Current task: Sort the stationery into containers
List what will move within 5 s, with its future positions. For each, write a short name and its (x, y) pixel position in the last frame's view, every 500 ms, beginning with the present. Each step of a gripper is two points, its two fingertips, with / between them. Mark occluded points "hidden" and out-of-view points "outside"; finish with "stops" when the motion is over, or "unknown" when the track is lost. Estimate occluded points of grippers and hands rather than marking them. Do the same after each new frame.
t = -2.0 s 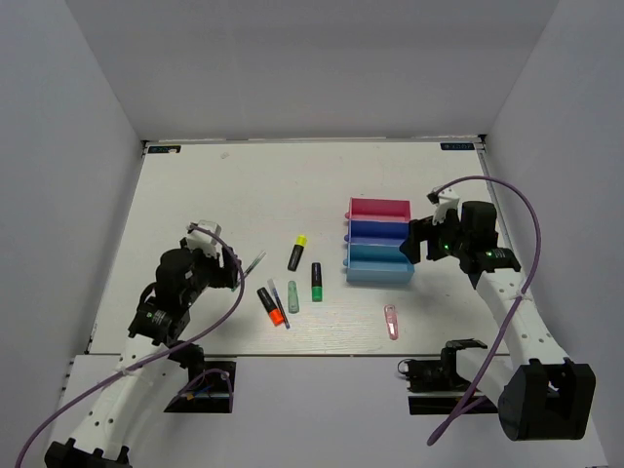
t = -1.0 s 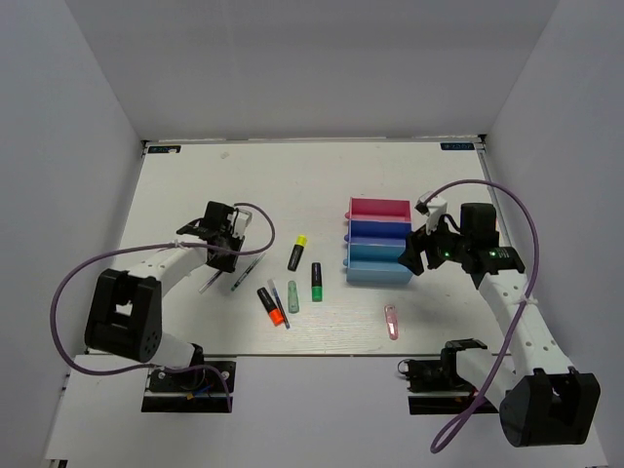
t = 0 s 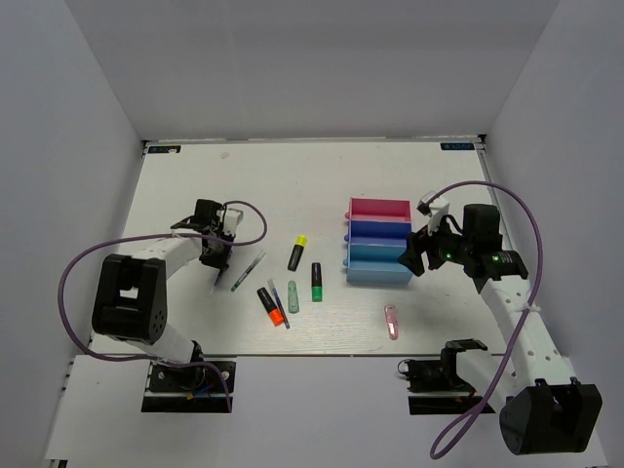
clear pen with dark purple tip: (220, 272) (298, 214) (353, 189) (376, 192) (373, 204) (372, 215) stops
clear pen with green tip: (248, 271) (248, 271) (248, 271) (248, 271) (248, 271) (248, 271) (248, 271) (248, 271) (248, 271) (249, 271) (330, 204)
robot's left gripper: (223, 267)/(224, 267) (265, 204)/(267, 205) (360, 191)/(361, 192) (393, 178)/(394, 180) (389, 187)/(390, 189) (380, 194)/(383, 198) (290, 208)/(307, 224) (249, 251)/(259, 256) (248, 264)/(255, 267) (251, 266)/(254, 267) (333, 196)/(335, 198)
robot's right gripper: (399, 258)/(418, 243) (406, 253)/(406, 253) (400, 266)/(400, 266) (402, 263)/(402, 263) (401, 267)/(403, 261) (403, 262)/(404, 261) (395, 267)/(398, 264) (398, 263)/(398, 263) (400, 262)/(400, 262) (399, 264)/(404, 259) (395, 269)/(409, 253)

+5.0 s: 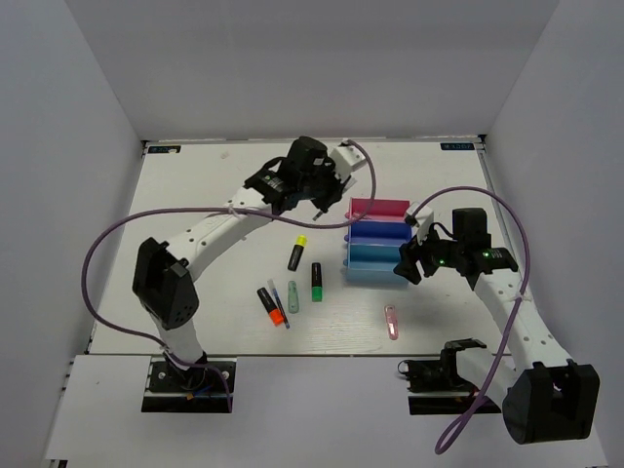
clear pen with green tip: (333, 201) (370, 200) (382, 196) (379, 217) stops
blue pen: (279, 303) (279, 303) (279, 303) (279, 303) (279, 303) (279, 303) (279, 303) (283, 302) (281, 303) (287, 302) (287, 251)
robot's left gripper: (338, 194)/(340, 196) (379, 199)/(380, 201) (392, 189)/(393, 191) (383, 189)/(389, 200) (249, 202)/(275, 211) (174, 278)/(208, 271) (163, 281)/(196, 269) stops
robot's right gripper: (395, 269)/(409, 253) (395, 272)/(408, 254) (395, 273)/(409, 253) (399, 268)/(407, 258) (353, 271)/(358, 259) (266, 286)/(274, 275) (267, 281)/(276, 272) (271, 286)/(280, 277) (273, 287)/(278, 282) (273, 288)/(274, 287) (271, 231)/(273, 230)

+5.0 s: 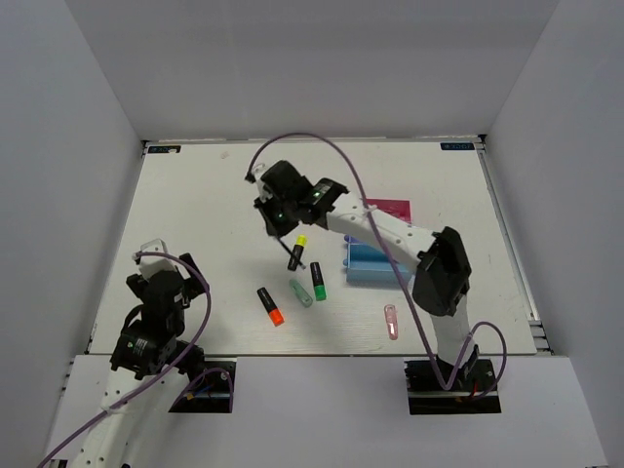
blue pen: (287, 249) hidden (376, 199) (379, 202) (375, 216) stops
orange-capped highlighter: (270, 306) (270, 306) (270, 306) (270, 306) (270, 306) (270, 306) (270, 306) (272, 305) (297, 275) (336, 242) (376, 222)
robot's left gripper: (161, 282)/(194, 269) (163, 282)/(197, 270) (165, 283)/(198, 271) (166, 283)/(199, 271) (212, 278)/(216, 278) (243, 292)/(269, 291) (252, 304)/(273, 296) (268, 304)/(276, 301) (279, 287)/(289, 286) (352, 228)/(358, 234) (379, 214)/(384, 221)
robot's right gripper: (271, 231)/(273, 229) (355, 181)/(357, 180) (365, 183)/(366, 181) (361, 194)/(362, 192) (362, 205)/(374, 181) (367, 207)/(386, 193) (378, 236)/(389, 232) (383, 234)/(394, 231) (387, 234)/(395, 231) (393, 237)/(393, 237) (404, 237)/(404, 237)

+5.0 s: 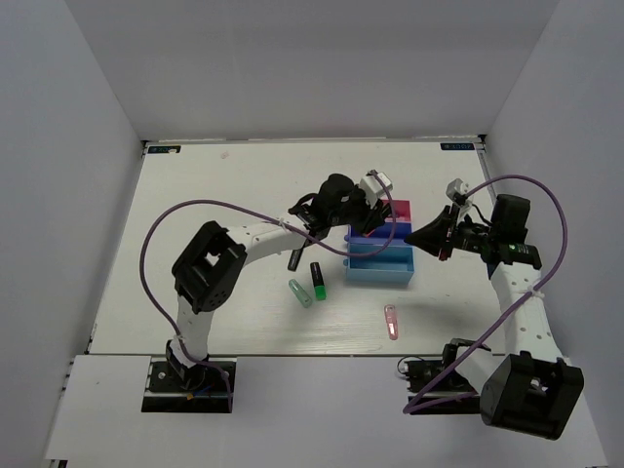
orange-capped highlighter: (376, 220) (373, 241) hidden hidden hidden hidden hidden hidden hidden hidden hidden
yellow-capped highlighter: (296, 253) (296, 253) (296, 253) (296, 253) (296, 253) (304, 247) (330, 226) (367, 209) (377, 216) (376, 227) (374, 236)
robot's left gripper: (379, 214)/(384, 221) (379, 207)/(389, 217) (321, 202)/(339, 212) (281, 236)/(299, 242) (287, 251)/(303, 255) (292, 251)/(301, 254) (311, 234)/(319, 238) (374, 203)/(380, 209) (380, 213)/(386, 218) (375, 216)/(385, 227) (322, 213)/(338, 222)
robot's right gripper: (405, 237)/(405, 237) (411, 236)/(413, 231) (414, 229)/(416, 226) (416, 228)/(420, 225) (417, 228)/(421, 225) (416, 228)/(421, 225) (416, 230)/(419, 226) (413, 236)/(416, 230) (412, 241)/(418, 227) (413, 238)/(417, 224) (393, 250)/(408, 230)

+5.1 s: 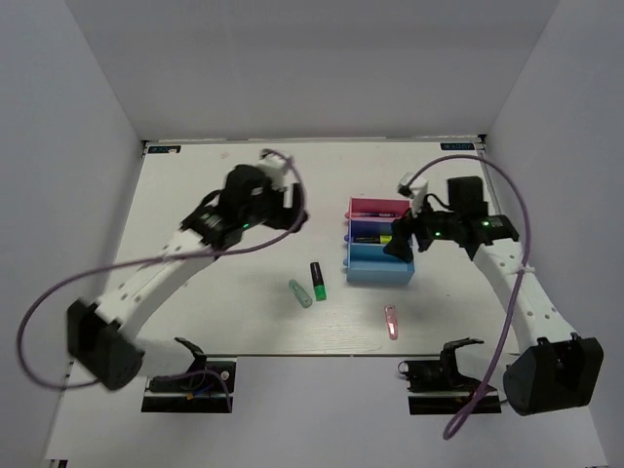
green-capped highlighter: (318, 281) (318, 281) (318, 281) (318, 279) (324, 275) (364, 240) (384, 232) (385, 236) (387, 243) stops
translucent green cutter: (300, 293) (300, 293) (300, 293) (300, 293) (300, 293) (300, 293) (300, 293) (300, 292) (300, 290) (303, 289) (321, 283)
robot's left gripper: (281, 208)/(308, 217) (199, 286)/(229, 281) (195, 294)/(224, 287) (196, 294)/(224, 287) (202, 294)/(229, 288) (234, 290)/(252, 288) (257, 288)/(281, 289) (274, 285)/(298, 285) (292, 287)/(313, 283) (297, 296)/(306, 293) (315, 287)/(324, 288)
robot's right gripper: (384, 249)/(401, 228) (314, 272)/(325, 257) (308, 281)/(325, 270) (314, 278)/(321, 275) (317, 278)/(323, 273) (351, 237)/(353, 229) (376, 232)/(377, 224) (377, 241)/(379, 213) (390, 218)/(390, 218) (394, 231)/(395, 230) (400, 244)/(400, 244)

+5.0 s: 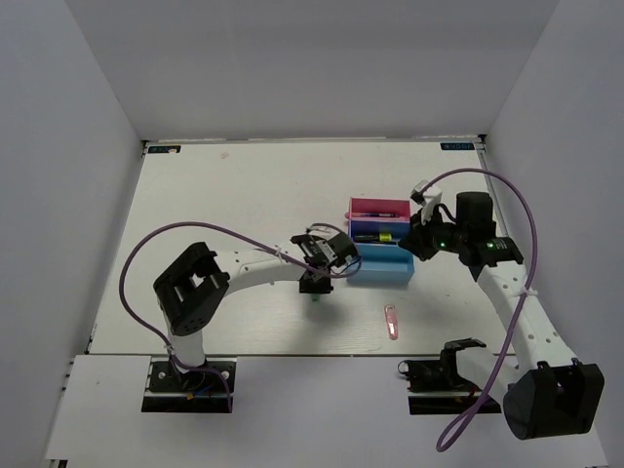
translucent green cutter: (316, 287) hidden hidden hidden hidden hidden hidden (375, 266) (375, 266) hidden hidden
robot's left gripper: (311, 290)/(319, 290) (363, 247)/(371, 251) (379, 251)/(384, 257) (371, 248)/(381, 262) (318, 245)/(339, 262) (224, 268)/(258, 274) (218, 278)/(251, 283) (217, 278)/(250, 283) (217, 281)/(251, 286) (218, 281)/(251, 287) (222, 282)/(255, 289)
robot's right gripper: (400, 242)/(400, 242) (400, 264)/(400, 264) (399, 277)/(408, 265) (401, 283)/(410, 269) (400, 316)/(404, 307) (393, 332)/(405, 313) (383, 331)/(396, 311) (382, 332)/(388, 315) (378, 333)/(379, 326) (363, 274)/(364, 266) (380, 251)/(380, 243)

